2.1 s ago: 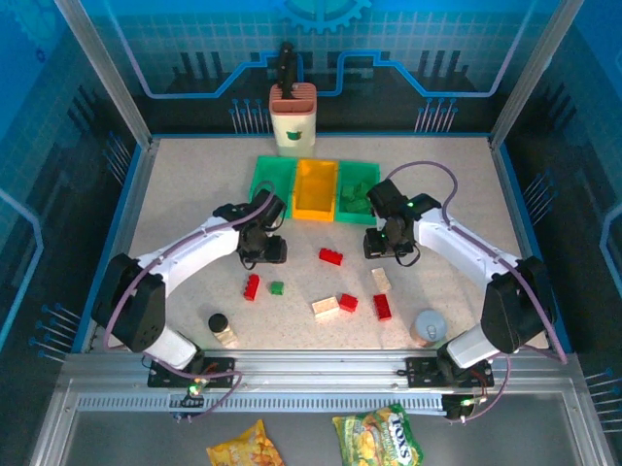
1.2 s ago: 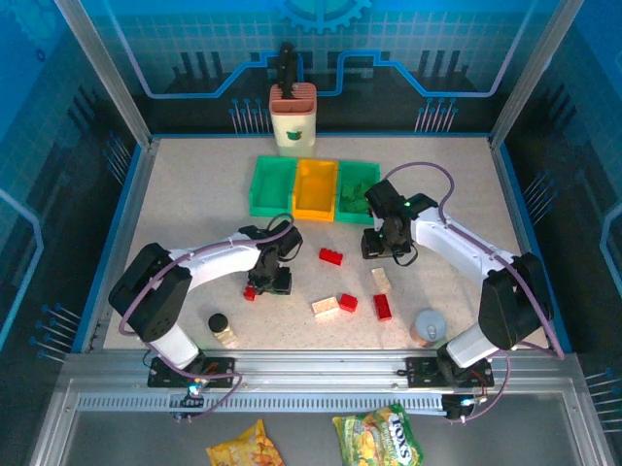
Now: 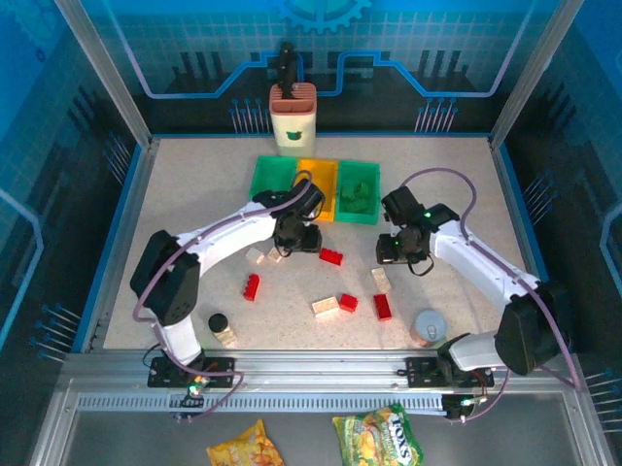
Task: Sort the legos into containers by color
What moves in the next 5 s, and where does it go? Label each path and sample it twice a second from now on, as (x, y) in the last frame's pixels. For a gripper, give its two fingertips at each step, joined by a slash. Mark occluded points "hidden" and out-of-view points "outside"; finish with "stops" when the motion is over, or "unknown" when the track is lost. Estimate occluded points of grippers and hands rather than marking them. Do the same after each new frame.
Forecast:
robot's left gripper: (303, 248)/(314, 249) (338, 214)/(349, 215) (356, 196)/(366, 197) (351, 200)/(362, 201) (351, 195)/(365, 196) (341, 189)/(355, 190) (287, 203)/(302, 202) (248, 229)/(263, 227) (227, 231)/(242, 228) (216, 230)/(231, 228) (216, 232)/(231, 230)
robot's right gripper: (384, 258)/(398, 257) (398, 260)/(413, 260) (400, 259)/(414, 260) (401, 262)/(416, 262) (401, 262)/(415, 262) (397, 262)/(412, 263) (385, 265)/(399, 265) (370, 266)/(385, 265) (329, 255)/(357, 258) (321, 252)/(354, 262) (320, 255)/(346, 263)

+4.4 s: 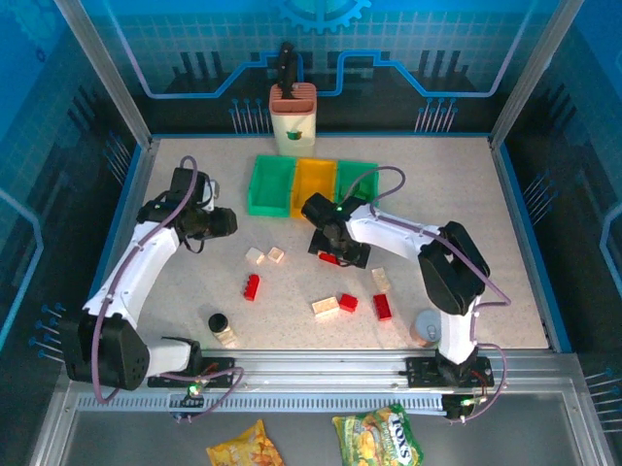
long red lego brick: (330, 256) (329, 254) (328, 251) (327, 249) hidden hidden hidden hidden hidden hidden (313, 195)
robot's left gripper: (216, 228)/(231, 225) (216, 232)/(231, 230) (215, 232)/(230, 230) (215, 232)/(229, 230) (214, 232)/(229, 230) (214, 232)/(229, 230) (214, 233)/(229, 231) (214, 233)/(229, 231) (216, 235)/(230, 233) (233, 256)/(249, 254) (239, 288)/(257, 287)
robot's right gripper: (323, 252)/(356, 262) (319, 253)/(347, 262) (321, 253)/(342, 260) (314, 240)/(334, 245) (300, 213)/(320, 217) (301, 200)/(320, 202) (303, 206)/(322, 206) (304, 211)/(327, 210) (306, 207)/(331, 205) (317, 216)/(342, 215) (327, 219)/(351, 218)

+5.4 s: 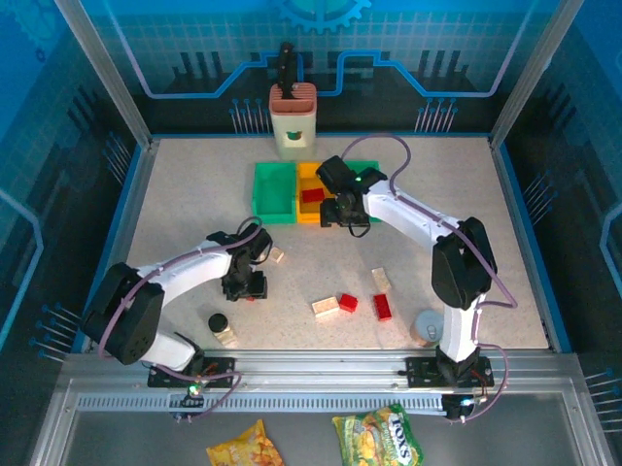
long red lego brick: (252, 286) (252, 286) hidden hidden hidden hidden (329, 187) stops
robot's left gripper: (243, 297)/(259, 297) (247, 297)/(257, 297) (253, 283)/(263, 283) (277, 242)/(287, 242) (310, 202)/(319, 203) (318, 189)/(326, 189) (321, 191)/(331, 190) (318, 192)/(329, 191) (309, 194)/(320, 193) (301, 202)/(313, 201) (296, 207)/(307, 206)
robot's right gripper: (330, 221)/(354, 221) (332, 222)/(356, 222) (337, 222)/(360, 222) (359, 223)/(384, 224) (375, 228)/(401, 230) (383, 230)/(409, 232) (387, 231)/(413, 235) (382, 236)/(408, 237) (363, 259)/(389, 259) (347, 279)/(370, 286) (338, 295)/(360, 304)

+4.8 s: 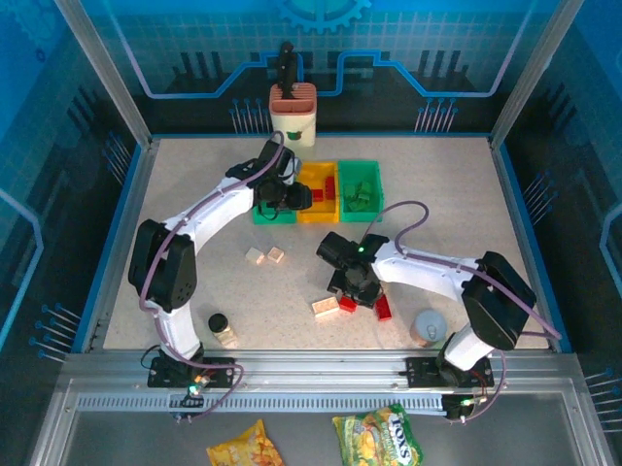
small red lego brick: (348, 303) (348, 302) (348, 301) (350, 294) hidden hidden hidden hidden (323, 206) (326, 208) (328, 211)
robot's left gripper: (296, 204)/(308, 203) (295, 206)/(306, 205) (294, 207)/(306, 206) (291, 204)/(303, 203) (265, 213)/(277, 211) (237, 230)/(251, 228) (221, 240)/(235, 238) stops
robot's right gripper: (340, 291)/(362, 300) (338, 296)/(357, 305) (341, 297)/(356, 304) (344, 294)/(359, 300) (334, 274)/(349, 278) (321, 247)/(337, 247) (319, 206)/(334, 207) (312, 203)/(326, 203) (312, 206)/(331, 206) (318, 207)/(336, 206) (330, 213)/(347, 212)

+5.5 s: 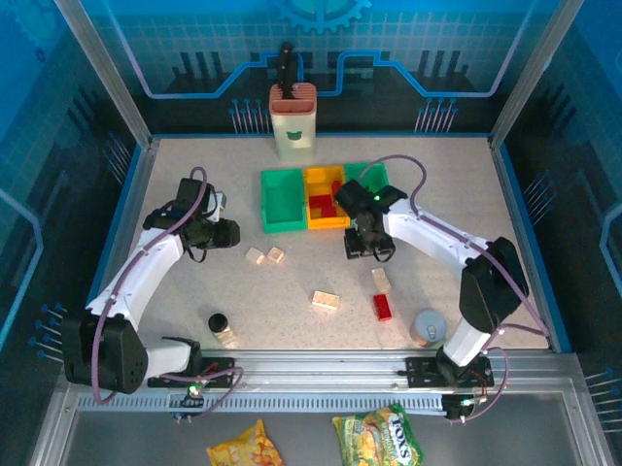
long red lego brick: (382, 307) (382, 307) (382, 307) (383, 307) (380, 306) hidden hidden hidden (319, 195) stops
robot's right gripper: (356, 254)/(374, 252) (367, 302)/(386, 297) (376, 313)/(393, 310) (379, 315)/(392, 313) (374, 311)/(385, 309) (353, 284)/(365, 282) (328, 232)/(338, 231) (319, 199)/(328, 199) (313, 195)/(324, 196) (315, 195)/(329, 196) (324, 195)/(338, 196)

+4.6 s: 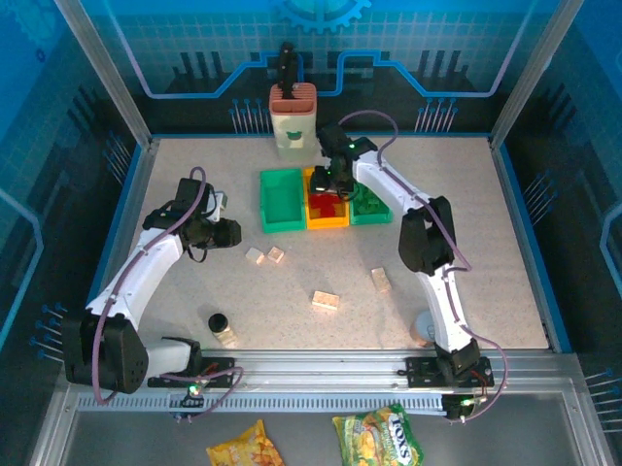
small cream lego brick: (275, 254) (275, 254) (275, 254) (275, 254) (275, 254) (275, 254) hidden hidden hidden (283, 201) (283, 203)
robot's left gripper: (223, 238)/(237, 236) (234, 245)/(250, 244) (253, 256)/(269, 257) (264, 250)/(281, 252) (268, 252)/(284, 256) (271, 256)/(283, 259) (271, 251)/(281, 254) (274, 222)/(285, 223) (279, 202)/(290, 202) stops
robot's right gripper: (316, 192)/(330, 194) (327, 198)/(341, 199) (340, 211)/(354, 212) (364, 215)/(378, 217) (369, 218)/(383, 220) (369, 218)/(383, 220) (370, 218)/(383, 220) (371, 219)/(384, 221) (372, 221)/(385, 223) stops

